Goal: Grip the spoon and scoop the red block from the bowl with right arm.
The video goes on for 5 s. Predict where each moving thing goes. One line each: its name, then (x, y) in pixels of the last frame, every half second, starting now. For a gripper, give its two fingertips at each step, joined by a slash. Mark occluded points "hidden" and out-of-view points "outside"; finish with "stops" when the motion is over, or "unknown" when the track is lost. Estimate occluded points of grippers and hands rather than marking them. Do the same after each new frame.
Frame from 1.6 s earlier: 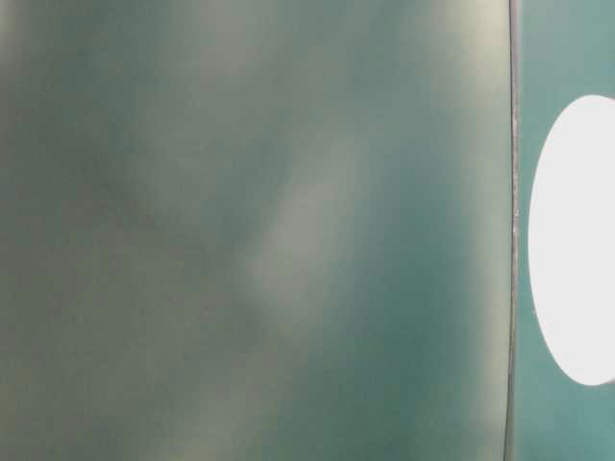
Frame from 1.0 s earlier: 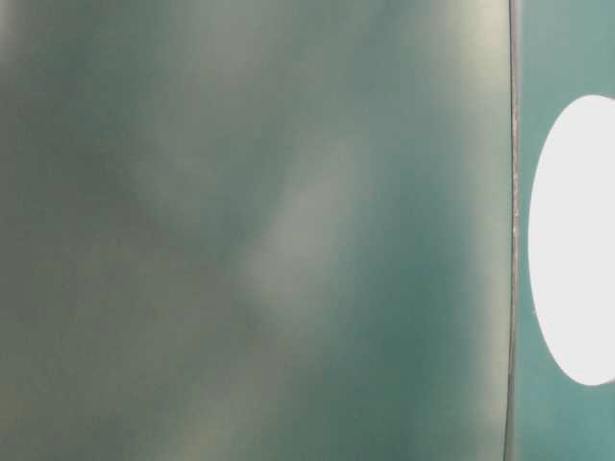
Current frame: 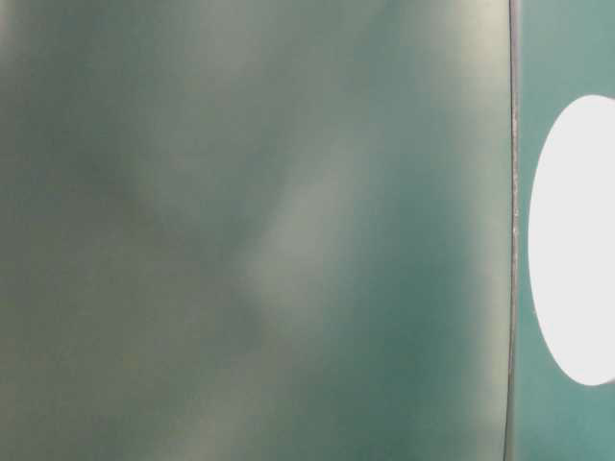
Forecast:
red plastic spoon: hidden hidden hidden (499, 29) (427, 48) (370, 69) (419, 98) (475, 121) (538, 126) (573, 136) (585, 173)
black robot gripper: outside outside outside outside outside (332, 12)/(319, 19) (376, 51)/(365, 60) (432, 88)/(424, 100) (496, 101)/(487, 117) (533, 110)/(524, 125) (547, 147)/(539, 159)

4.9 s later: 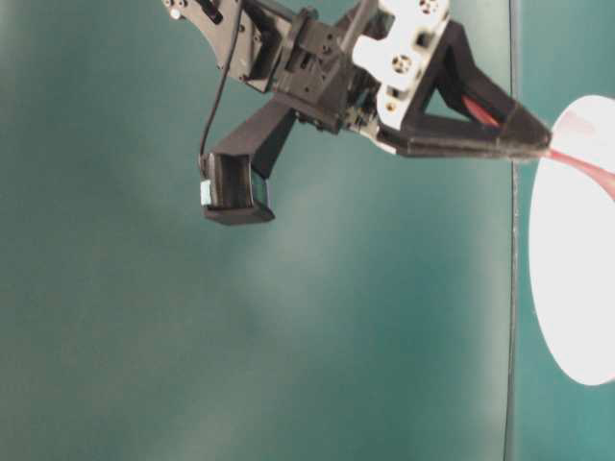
red plastic spoon: (587, 169) (570, 200) (553, 231) (562, 228) (553, 208) (551, 182) (561, 166) (551, 167) (537, 171) (523, 176) (451, 174)
small orange-red block: hidden hidden (606, 339) (611, 325) (604, 310) (598, 286) (602, 270) (584, 271) (560, 277) (536, 282) (460, 265)
black robot gripper: (549, 143)/(540, 156) (536, 173)/(528, 185) (523, 202)/(516, 214) (531, 198)/(525, 210) (525, 178)/(519, 190) (530, 151)/(523, 163) (544, 135)/(533, 146) (536, 135)/(525, 145) (524, 138)/(513, 147) (511, 141)/(501, 149) (438, 133)/(427, 140)

